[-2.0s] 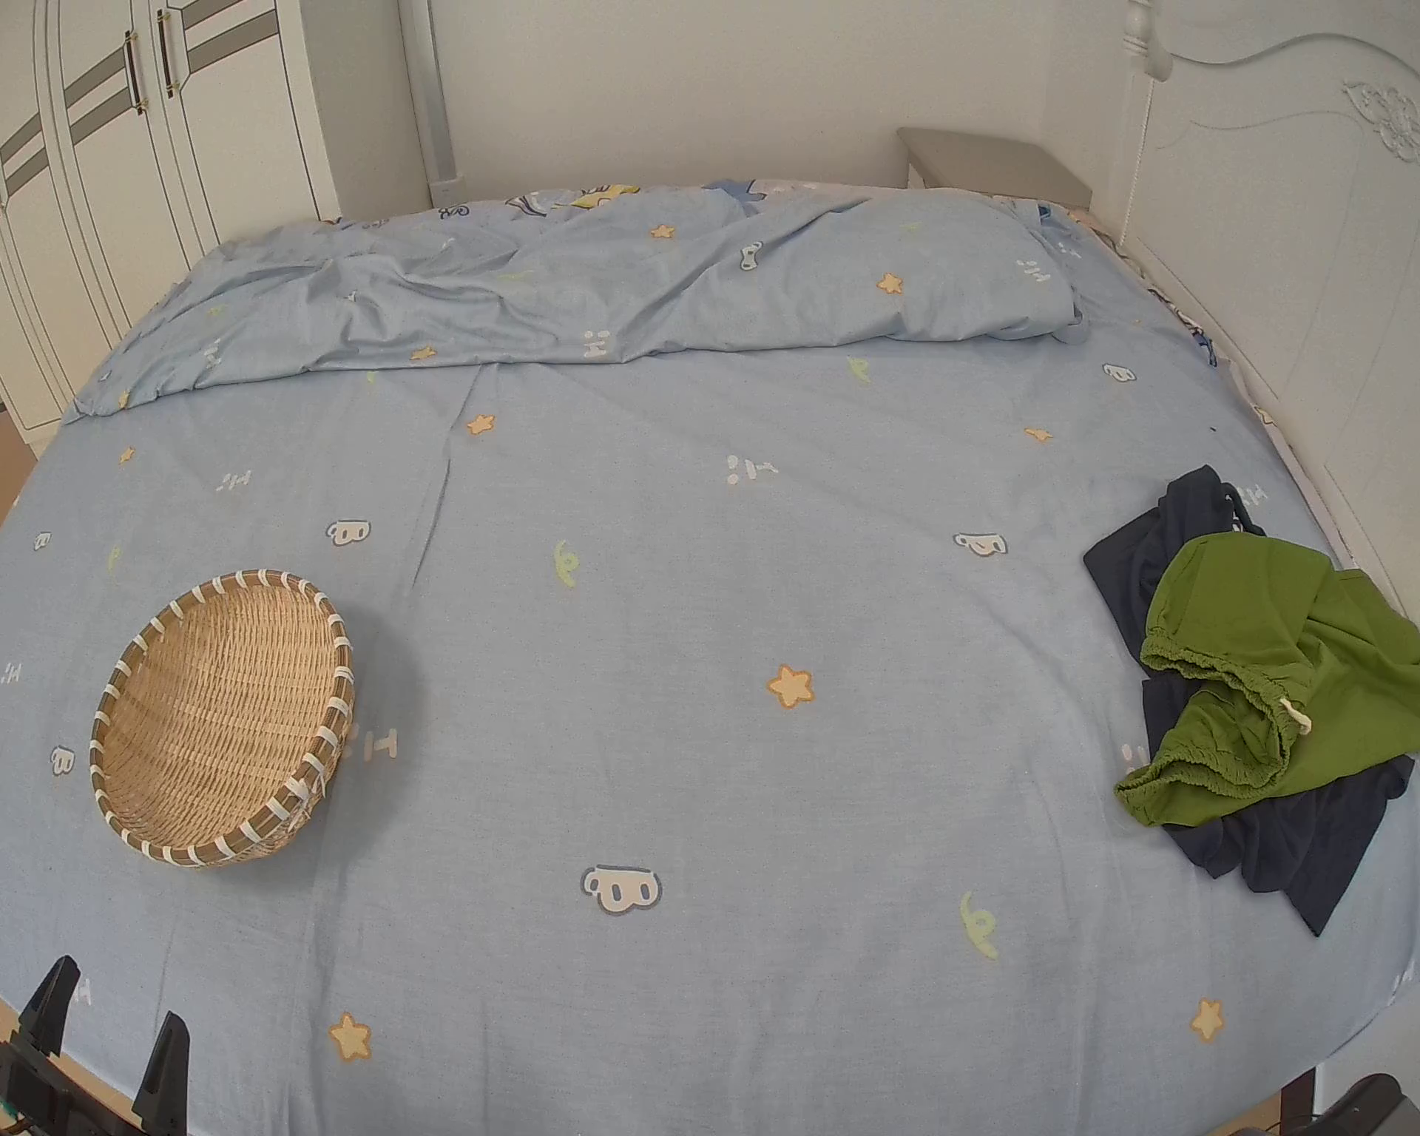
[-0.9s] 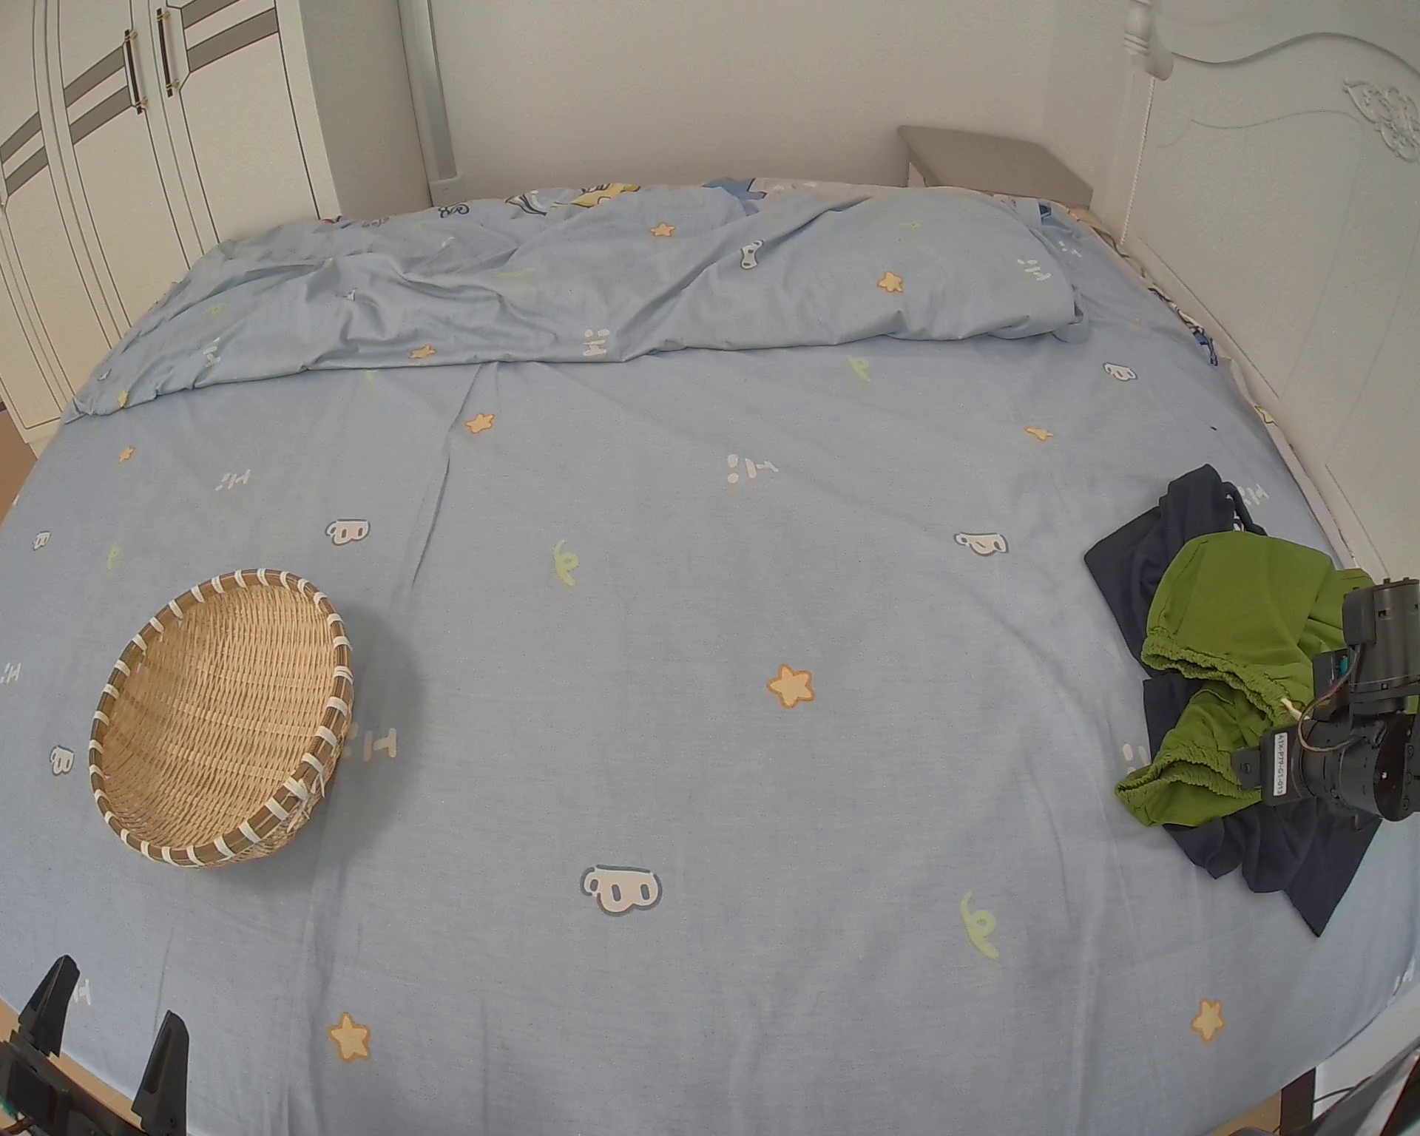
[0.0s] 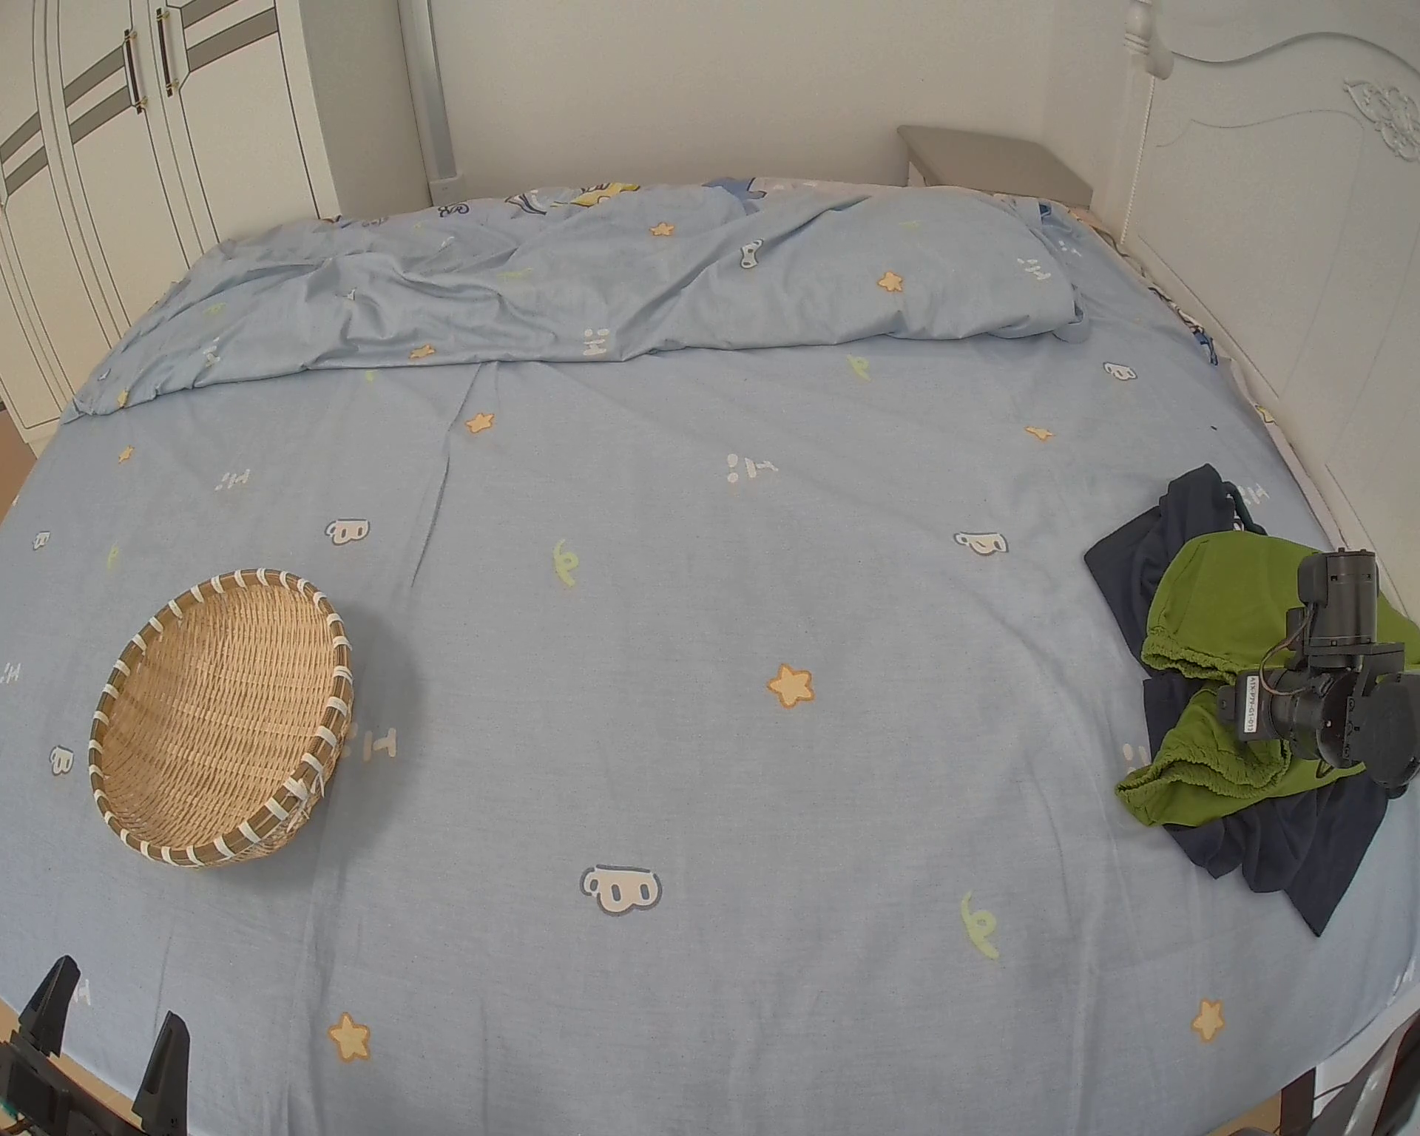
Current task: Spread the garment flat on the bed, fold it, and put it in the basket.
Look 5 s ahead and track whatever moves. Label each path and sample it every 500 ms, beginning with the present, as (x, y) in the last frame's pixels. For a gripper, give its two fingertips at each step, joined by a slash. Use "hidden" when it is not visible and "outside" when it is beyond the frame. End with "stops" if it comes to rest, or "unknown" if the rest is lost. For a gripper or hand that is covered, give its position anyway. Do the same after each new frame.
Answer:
green drawstring shorts: (1274, 672) (1276, 672) (1271, 672) (1255, 672) (1141, 670) (936, 675) (850, 702) (828, 712) stops
robot's left gripper: (67, 953)/(168, 1010) (67, 953)/(168, 1010) (67, 953)/(168, 1010) (67, 953)/(168, 1010) (67, 953)/(168, 1010) (67, 953)/(168, 1010) (68, 953)/(169, 1012) (61, 948)/(164, 1007) outside/(32, 927) (183, 795)/(191, 764) (438, 896)/(503, 856)
robot's right gripper: (1217, 699)/(1306, 689) (1248, 692)/(1267, 690) (1265, 661)/(1279, 660) (1188, 570)/(1202, 574) (1047, 472)/(1064, 480) (755, 392)/(777, 402) (587, 494)/(694, 522) (586, 572)/(727, 599) (735, 565)/(866, 602) (896, 581)/(1004, 628) (991, 590)/(1080, 641)

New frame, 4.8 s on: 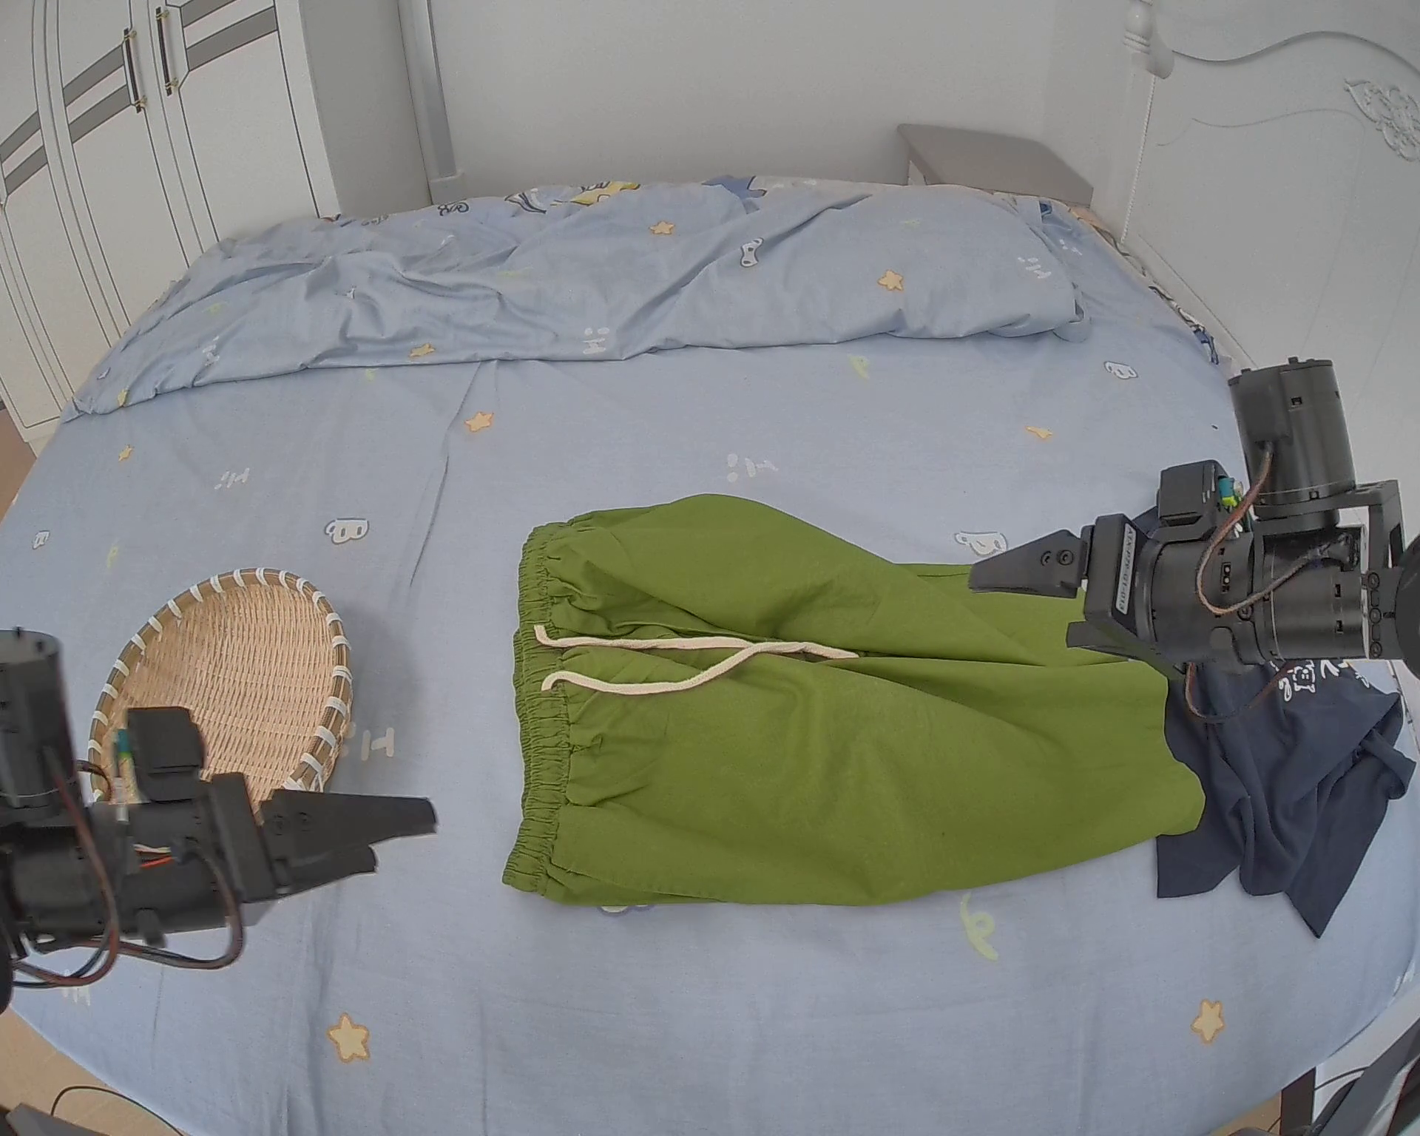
green drawstring shorts: (828, 712) (828, 712) (823, 717) (819, 721) (794, 734) (779, 737) (779, 737) (779, 735) (779, 734) (779, 734) (772, 774)
robot's left gripper: (363, 842)/(415, 800) (493, 917)/(560, 877) (524, 877)/(586, 823) (535, 843)/(542, 836) (437, 853)/(442, 845) (412, 831)/(415, 823) stops
robot's right gripper: (967, 583)/(1061, 634) (1010, 596)/(1094, 646) (1016, 595)/(1100, 645) (1013, 600)/(1097, 648) (1020, 629)/(1105, 676) (1097, 769)/(1171, 801) (1093, 827)/(1162, 849) (1072, 890)/(1128, 898) (1073, 895)/(1120, 897) (1071, 899)/(1090, 899) (1094, 873)/(1097, 874)

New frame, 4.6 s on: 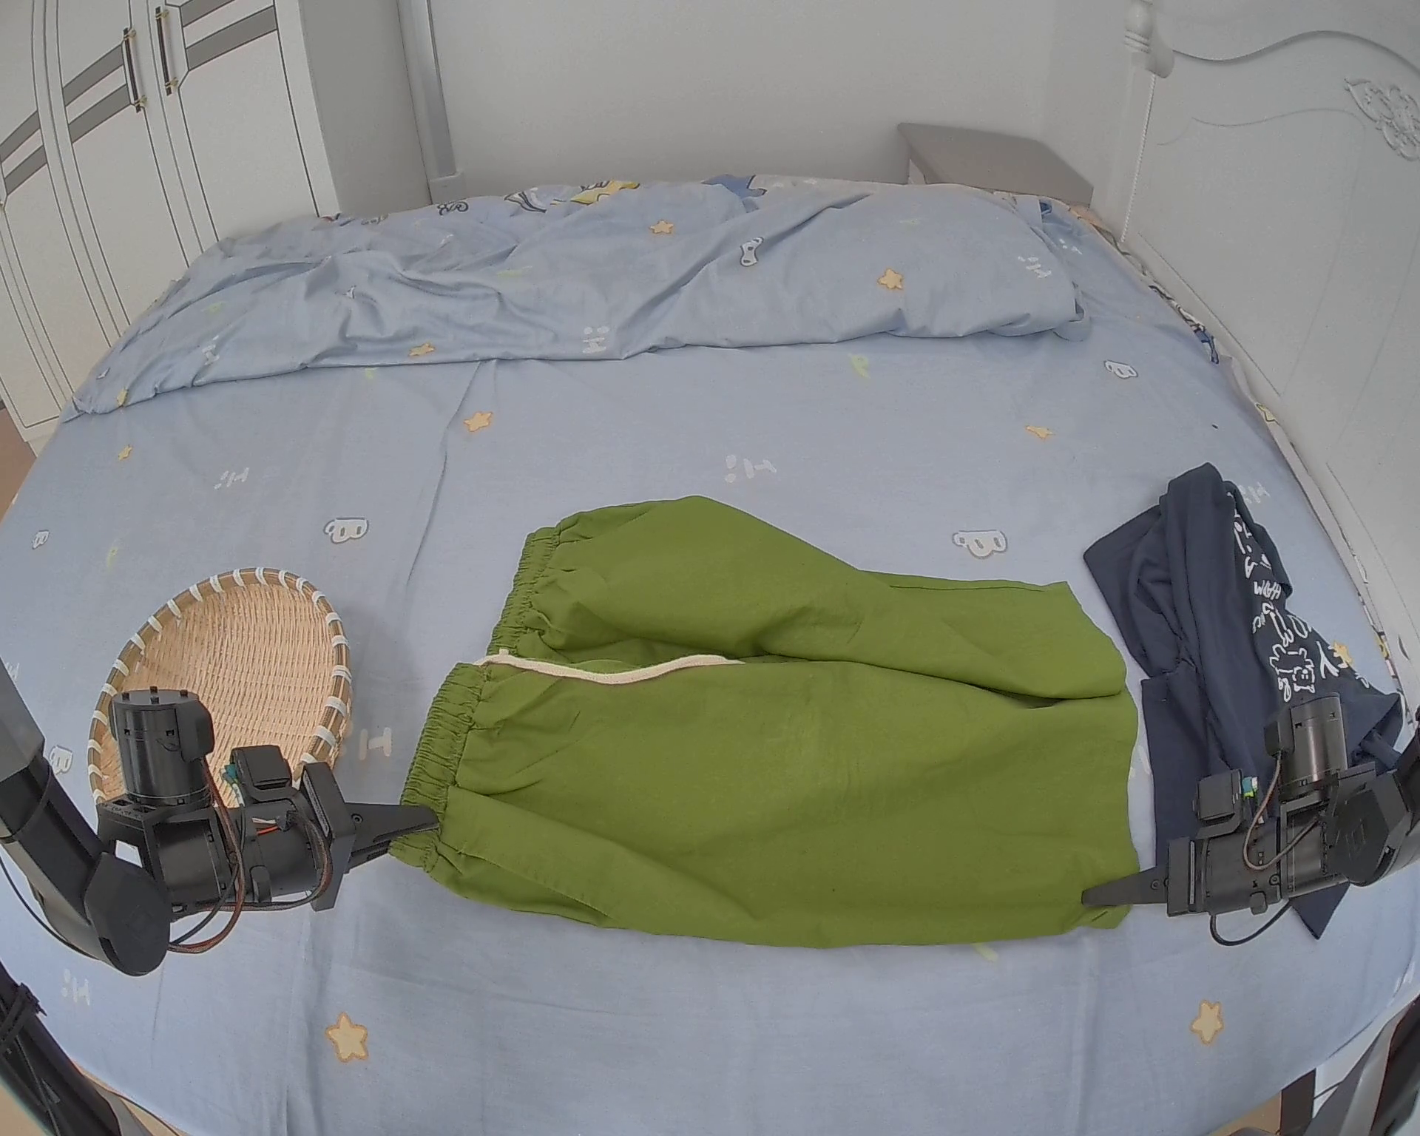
green drawstring shorts: (779, 734) (770, 784) (762, 834) (757, 867) (753, 888) stops
round wicker basket: (222, 717) (222, 717) (222, 717) (222, 717) (222, 717) (222, 717) (222, 717) (222, 717) (222, 717) (220, 719) (188, 721)
robot's left gripper: (420, 815)/(424, 808) (411, 836)/(414, 828) (381, 973)/(385, 967) (379, 1042)/(384, 1038) (366, 1074)/(372, 1072) (348, 1083)/(396, 1065) (327, 1051)/(375, 1014) (309, 812)/(343, 744) (428, 651)/(487, 573) (432, 662)/(494, 592) (370, 684)/(431, 618)
robot's right gripper: (1077, 899)/(1083, 899) (1100, 884)/(1103, 885) (1119, 947)/(1122, 948) (1104, 1046)/(1107, 1046) (1097, 1072)/(1100, 1071) (1079, 1081)/(1111, 1074) (1089, 1042)/(1138, 1026) (1141, 786)/(1186, 777) (1117, 540)/(1164, 550) (1053, 557)/(1107, 563) (1045, 567)/(1099, 574)

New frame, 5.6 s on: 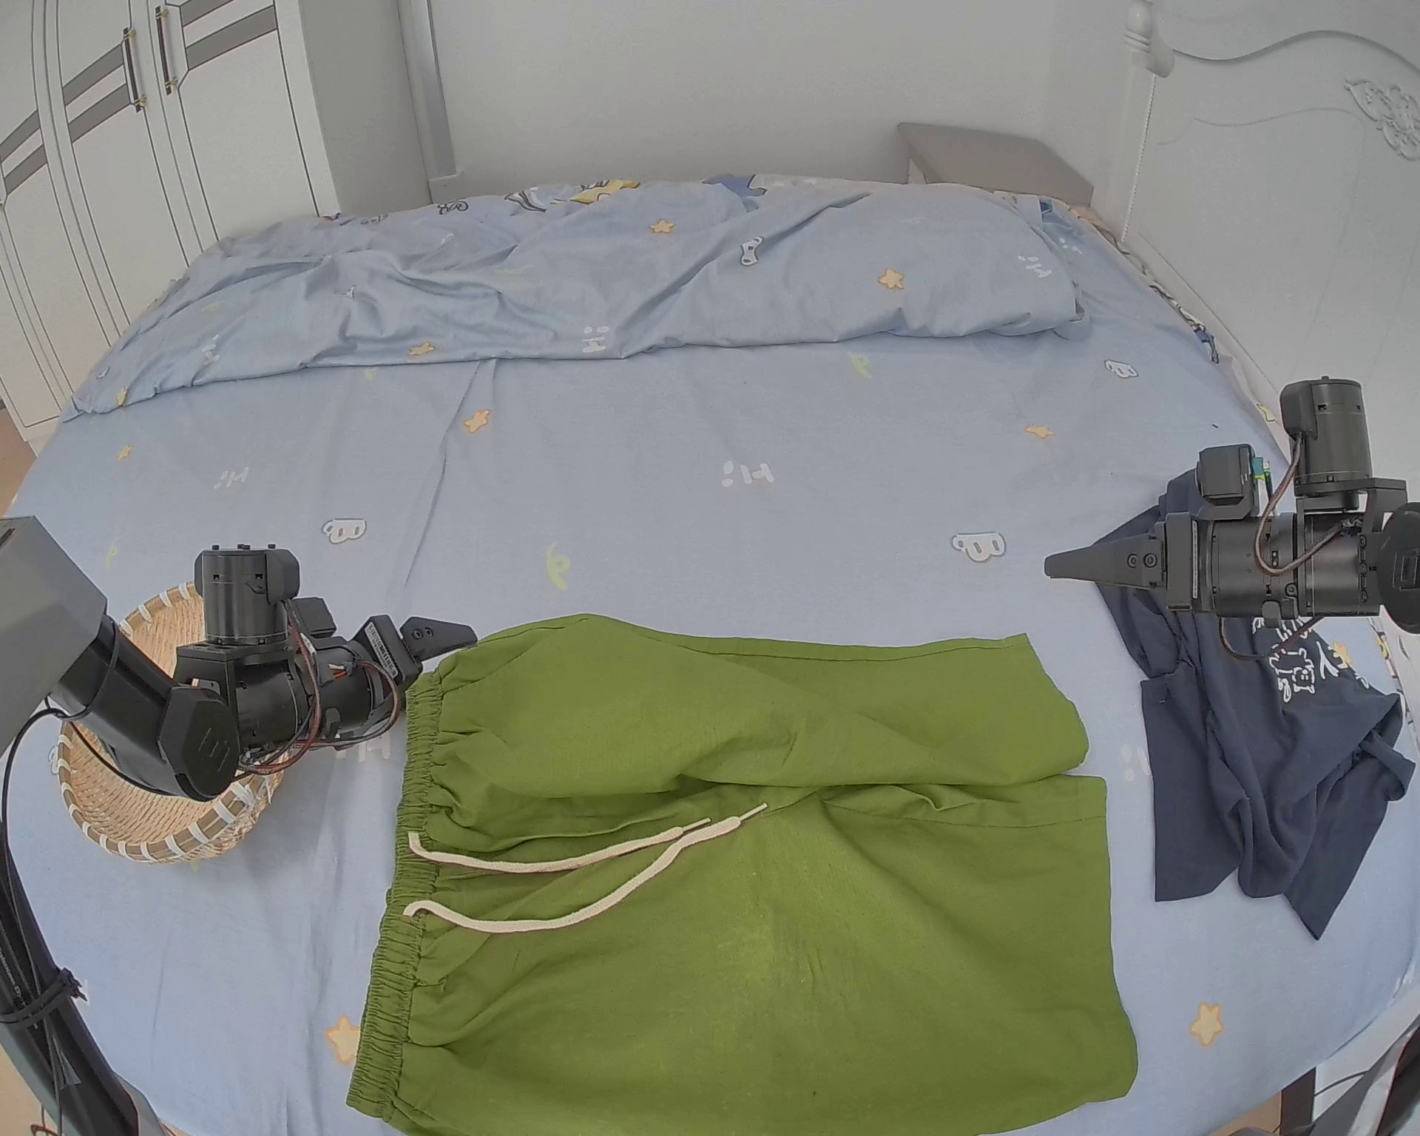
green drawstring shorts: (750, 892) (750, 892) (750, 892) (747, 888) (745, 885) (745, 885) (745, 876) (743, 853) (743, 826) (745, 818) (748, 814)
robot's left gripper: (402, 693)/(464, 632) (420, 684)/(481, 627) (442, 671)/(451, 662) (436, 645)/(444, 636) (438, 637)/(447, 628) (439, 638)/(448, 629) (439, 638)/(449, 630) (433, 590)/(442, 581) (423, 576)/(432, 567) stops
robot's right gripper: (1043, 570)/(1097, 576) (1034, 578)/(1088, 584) (1035, 575)/(1091, 581) (1024, 565)/(1079, 577) (981, 621)/(1038, 631) (959, 646)/(1007, 654) (984, 639)/(988, 640) (986, 540)/(991, 541) (989, 488)/(994, 489) (1015, 512)/(1021, 512) (1049, 540)/(1054, 540)

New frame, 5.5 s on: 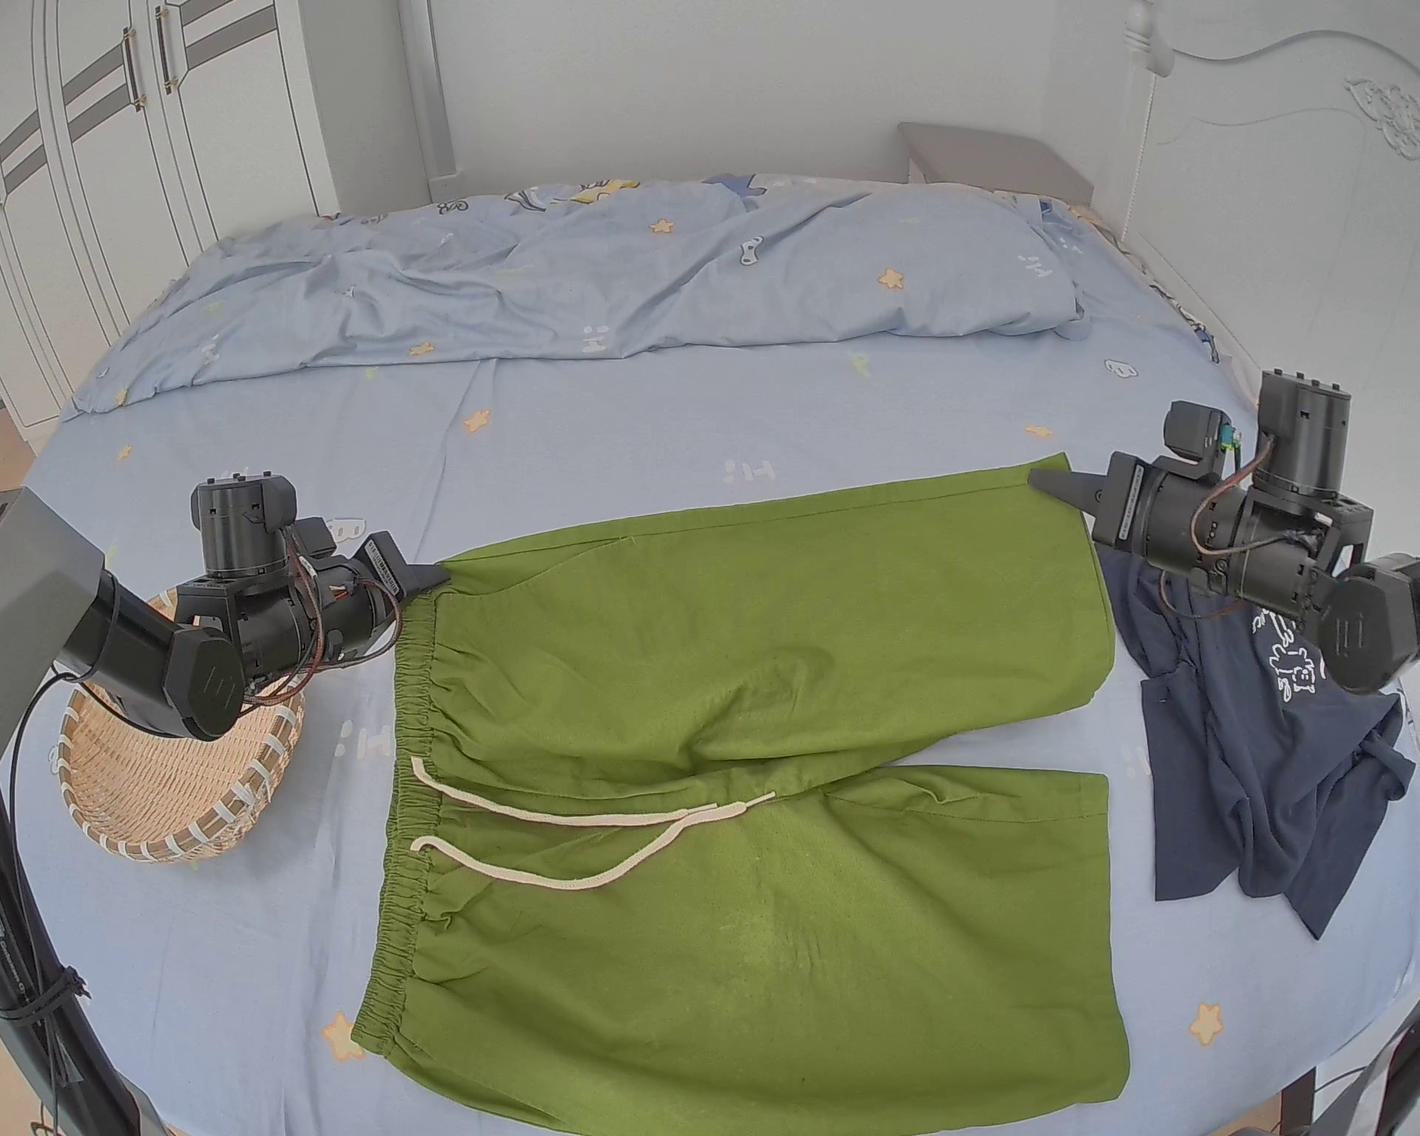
robot's left gripper: (427, 578)/(436, 569) (423, 571)/(431, 561) (414, 557)/(423, 548) (415, 560)/(424, 551) (396, 581)/(455, 531) (372, 554)/(439, 502) (365, 689)/(431, 628) (365, 1011)/(424, 982) (370, 1022)/(431, 998) (370, 1023)/(432, 995) (370, 981)/(415, 957)
robot's right gripper: (1025, 480)/(1030, 481) (976, 428)/(982, 429) (963, 448)/(968, 449) (959, 459)/(964, 460) (925, 466)/(992, 479) (981, 436)/(1047, 463) (1053, 564)/(1119, 600) (1050, 807)/(1118, 819) (1051, 820)/(1118, 827) stops

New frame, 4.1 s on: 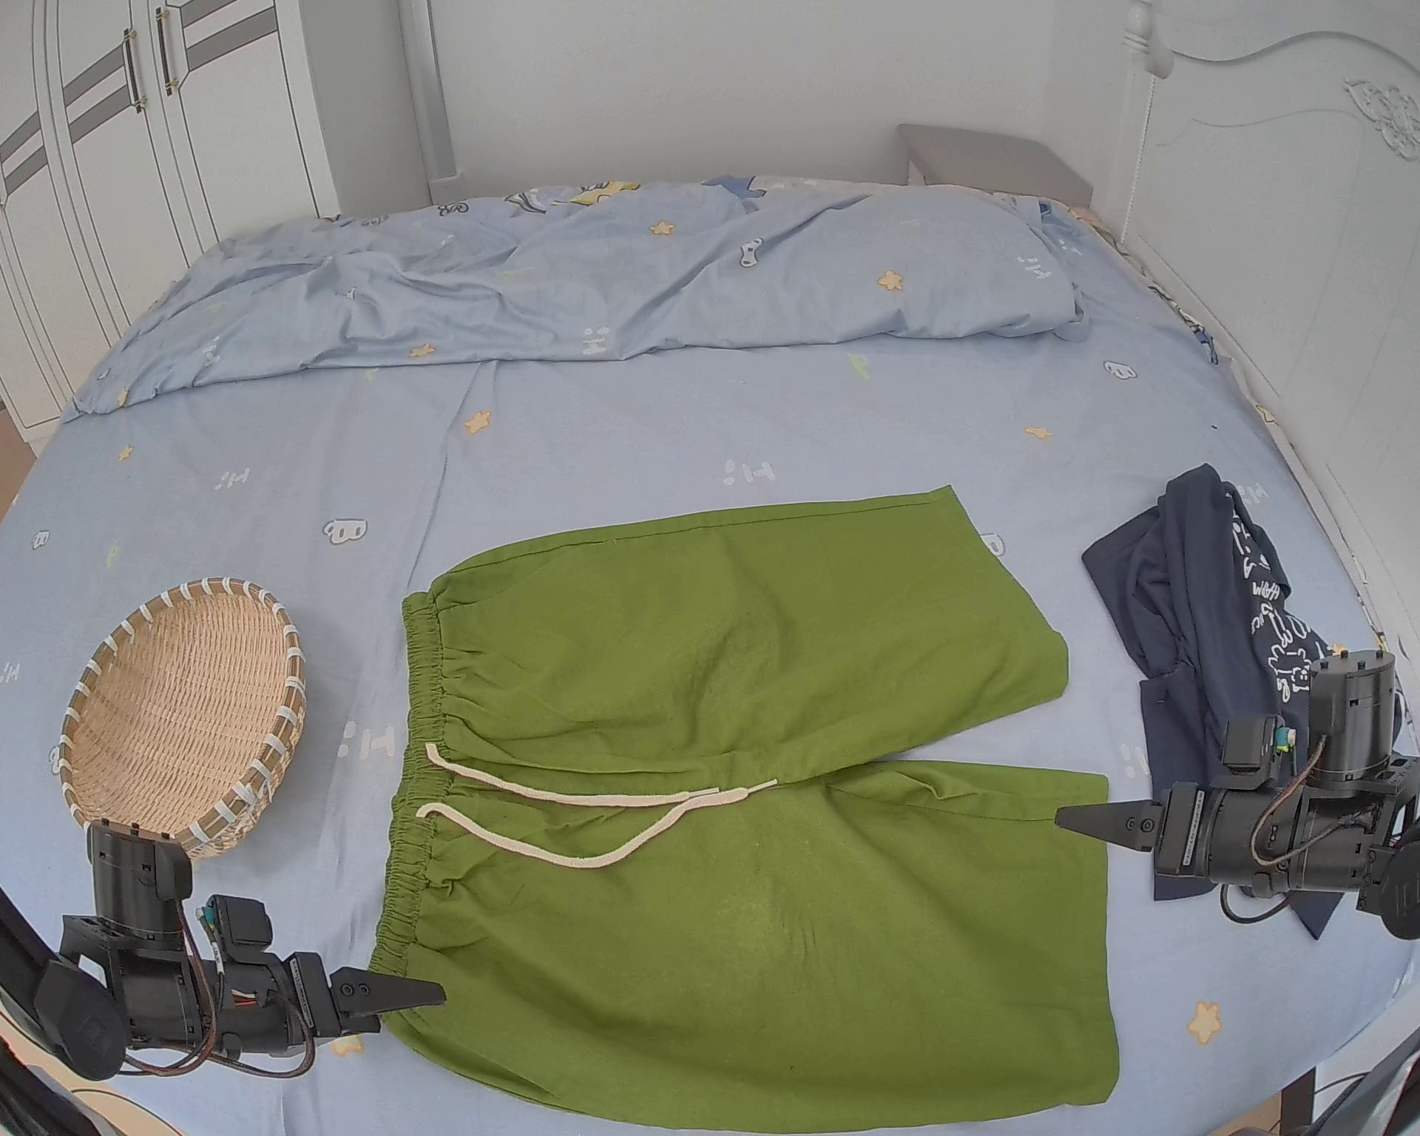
robot's left gripper: (371, 1011)/(431, 984) (369, 1017)/(430, 988) (381, 979)/(403, 968) (365, 981)/(370, 977) (361, 986)/(366, 983) (364, 978)/(369, 974) (365, 977)/(370, 973) (365, 981)/(370, 977) (362, 982)/(367, 978) (356, 1005)/(361, 1002) (356, 970)/(361, 965)
robot's right gripper: (1052, 820)/(1118, 826) (1050, 821)/(1117, 827) (1049, 823)/(1116, 830) (1053, 855)/(1121, 861) (1069, 1017)/(1126, 1011) (1048, 1072)/(1107, 1054) (1032, 1100)/(1088, 1079) (1018, 1116)/(1075, 1091) (1052, 1112)/(1057, 1110) (1075, 1116)/(1080, 1114) (1095, 998)/(1100, 998)

